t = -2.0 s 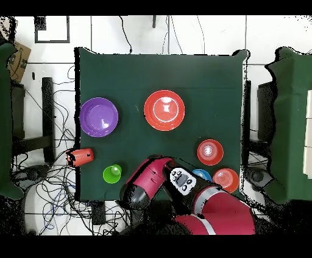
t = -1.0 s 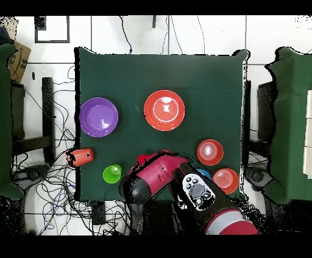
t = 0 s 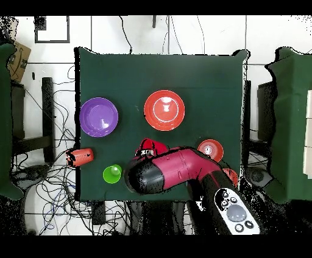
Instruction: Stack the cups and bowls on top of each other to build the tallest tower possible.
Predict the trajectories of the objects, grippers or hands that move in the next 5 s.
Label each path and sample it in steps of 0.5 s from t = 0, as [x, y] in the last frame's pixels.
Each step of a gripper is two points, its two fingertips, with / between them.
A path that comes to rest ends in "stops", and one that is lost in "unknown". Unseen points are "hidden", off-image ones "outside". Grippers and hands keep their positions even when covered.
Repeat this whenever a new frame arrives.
red plastic cup: [153, 149] [154, 144] [158, 131] [158, 115] [157, 112] [155, 110] [153, 112] [152, 113] [152, 113] [154, 112] [155, 110]
blue plastic cup: hidden hidden [147, 148] [147, 133] [145, 130] [144, 129] [142, 131] [142, 131] [144, 132] [146, 130] [147, 127]
gripper: [146, 158]/[146, 158] [148, 152]/[148, 152] [152, 139]/[152, 139] [152, 123]/[152, 123] [150, 120]/[150, 119] [149, 119]/[149, 119] [146, 120]/[146, 120] [145, 121]/[145, 121] [147, 123]/[147, 122] [149, 121]/[149, 121] [149, 118]/[149, 118]

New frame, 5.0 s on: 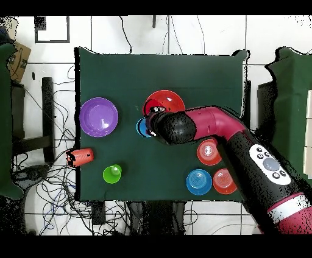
red plastic cup: [155, 110] [156, 107] [158, 103] [159, 101] [160, 100] [161, 99] [160, 100] [158, 100] [157, 100] [157, 101] [155, 102]
blue plastic cup: [147, 127] [148, 124] [149, 120] [151, 117] [153, 115] [154, 114] [153, 115] [152, 115] [151, 116] stops
gripper: [149, 118]/[149, 118] [150, 114]/[150, 114] [152, 111]/[152, 110] [153, 108]/[153, 108] [155, 106]/[155, 106] [156, 105]/[156, 105] [155, 106]/[155, 106] [153, 107]/[153, 107] [152, 107]/[152, 107] [153, 111]/[154, 105] [152, 113]/[154, 103]

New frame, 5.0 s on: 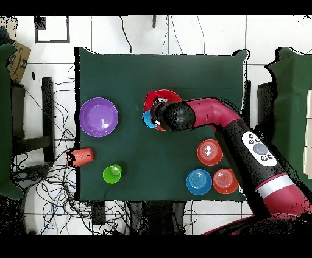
red plastic cup: [155, 102] [155, 102] [155, 102] [157, 102] [162, 100] [166, 101] [169, 102] [166, 103] [160, 107] [155, 111] [155, 111]
blue plastic cup: [152, 119] [151, 118] [152, 119] [154, 118] [160, 118] [167, 119] [170, 120] [170, 120] [170, 119] hidden hidden
gripper: [152, 113]/[154, 103] [151, 113]/[153, 103] [153, 112]/[154, 102] [157, 112]/[158, 102] [166, 111]/[168, 101] [171, 111]/[173, 101] [172, 111]/[174, 102] [172, 111]/[173, 101] [170, 111]/[171, 101] [169, 112]/[170, 102] [168, 114]/[169, 104]

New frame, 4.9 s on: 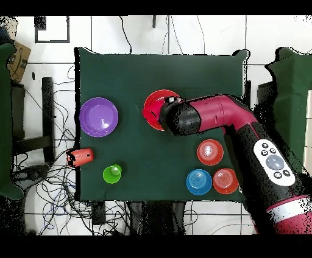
gripper: [169, 113]/[170, 103] [163, 121]/[164, 111] [152, 131]/[154, 121] [139, 139]/[142, 129] [133, 146]/[137, 136] [129, 147]/[134, 138] [125, 147]/[130, 139] [126, 149]/[131, 140] [125, 150]/[129, 141] [123, 149]/[128, 141] [121, 149]/[126, 141]

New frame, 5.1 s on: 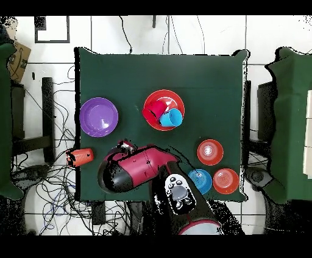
gripper: [121, 150]/[126, 142] [117, 152]/[121, 144] [119, 152]/[124, 144] [121, 157]/[126, 149] [120, 160]/[125, 152] [121, 159]/[126, 151] [120, 159]/[125, 151] [119, 158]/[124, 150] [119, 157]/[124, 149] stops

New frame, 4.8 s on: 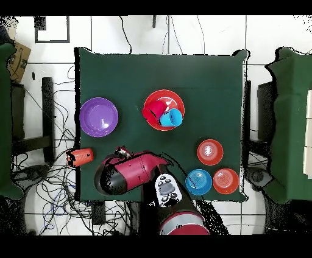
gripper: [117, 156]/[123, 149] [115, 159]/[120, 151] [119, 163]/[125, 156] [124, 170]/[129, 162] [126, 174]/[131, 167] [121, 173]/[126, 165] [120, 164]/[126, 157] [120, 163]/[126, 156] [120, 164]/[125, 156] [120, 168]/[125, 161] [118, 173]/[124, 165]

